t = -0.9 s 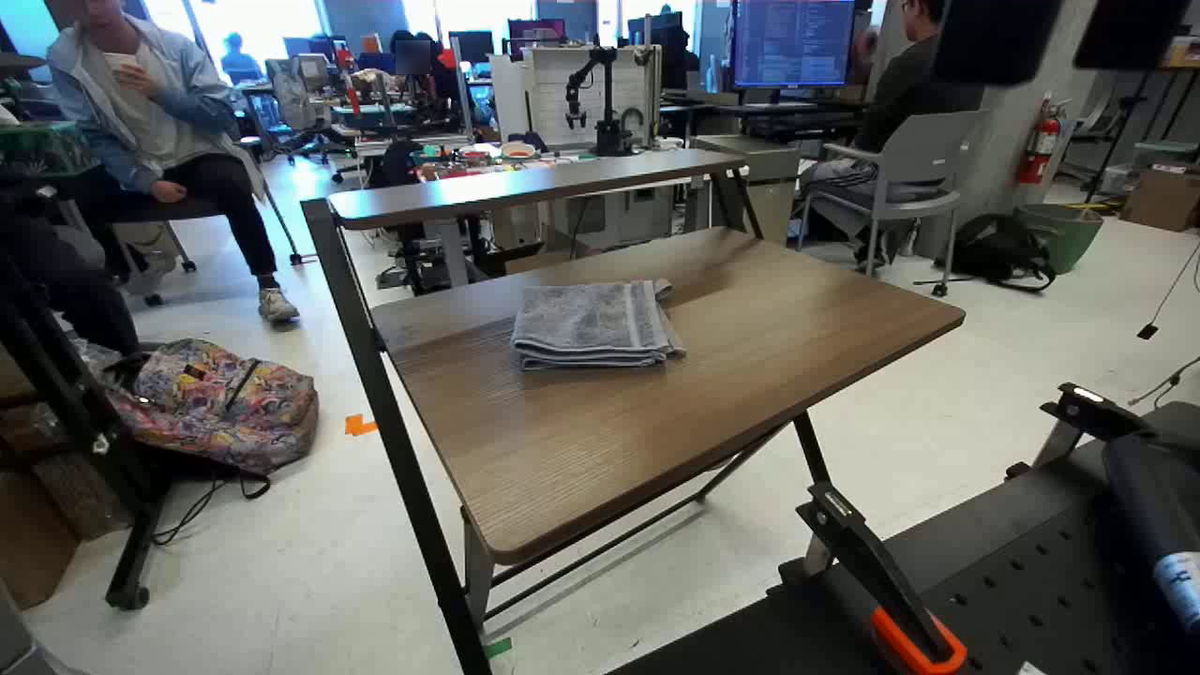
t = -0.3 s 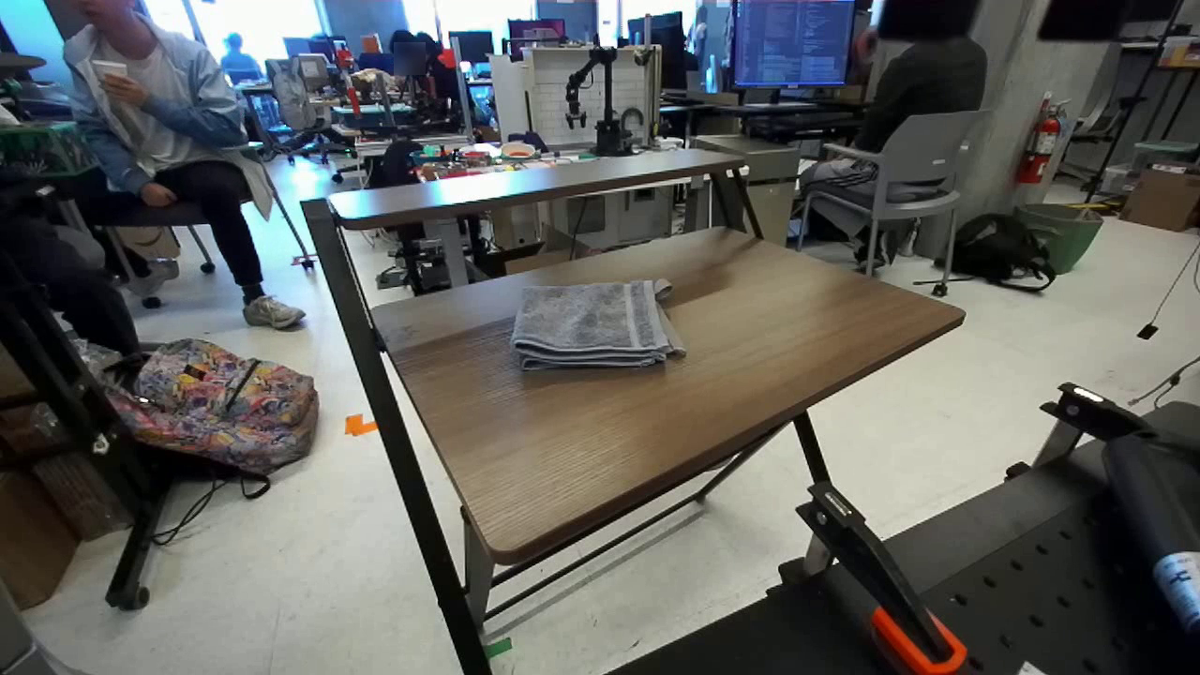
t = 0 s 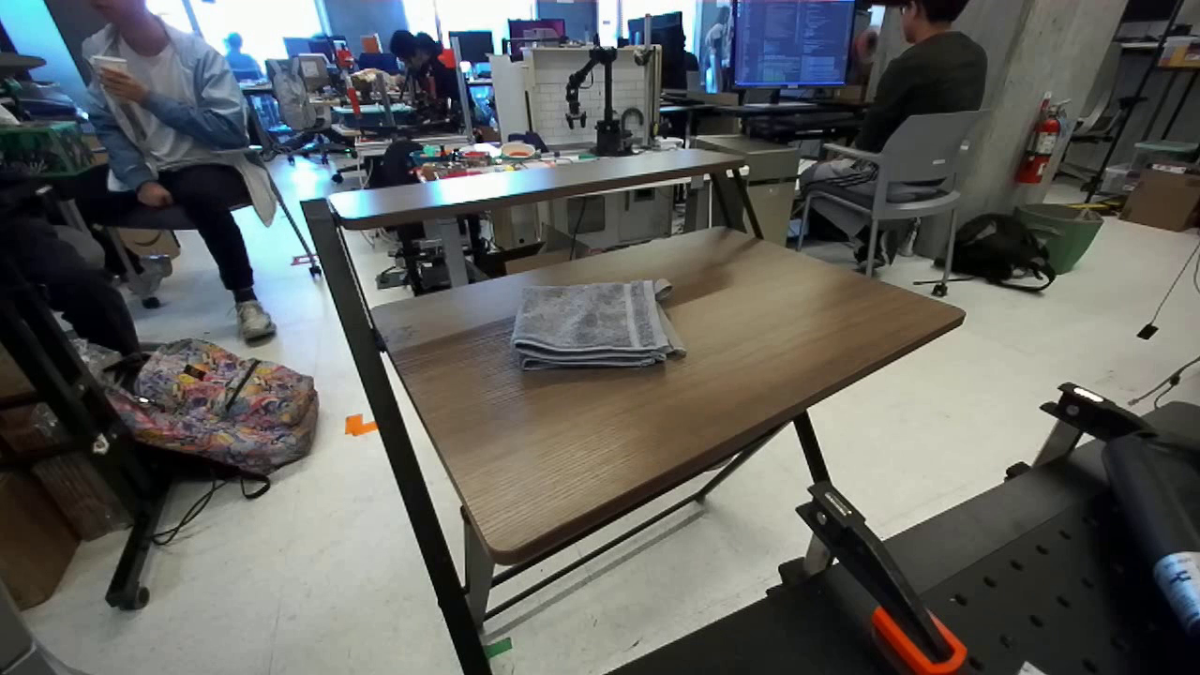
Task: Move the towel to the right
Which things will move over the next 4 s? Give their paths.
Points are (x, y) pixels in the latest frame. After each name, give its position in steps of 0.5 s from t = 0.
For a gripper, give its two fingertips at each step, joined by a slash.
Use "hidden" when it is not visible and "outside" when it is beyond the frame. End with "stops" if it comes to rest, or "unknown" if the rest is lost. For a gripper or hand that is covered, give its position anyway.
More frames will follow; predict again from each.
folded grey towel: (594, 324) (594, 324) (594, 324) (594, 324) (594, 324) (595, 324) (602, 321) (659, 305) (720, 292)
gripper: outside (711, 119)/(587, 95) (643, 209)/(540, 191) (654, 229)/(555, 215) (642, 280)/(555, 271) (621, 320)/(542, 312) (629, 331)/(556, 325) (686, 323)/(617, 317) (772, 306)/(706, 297)

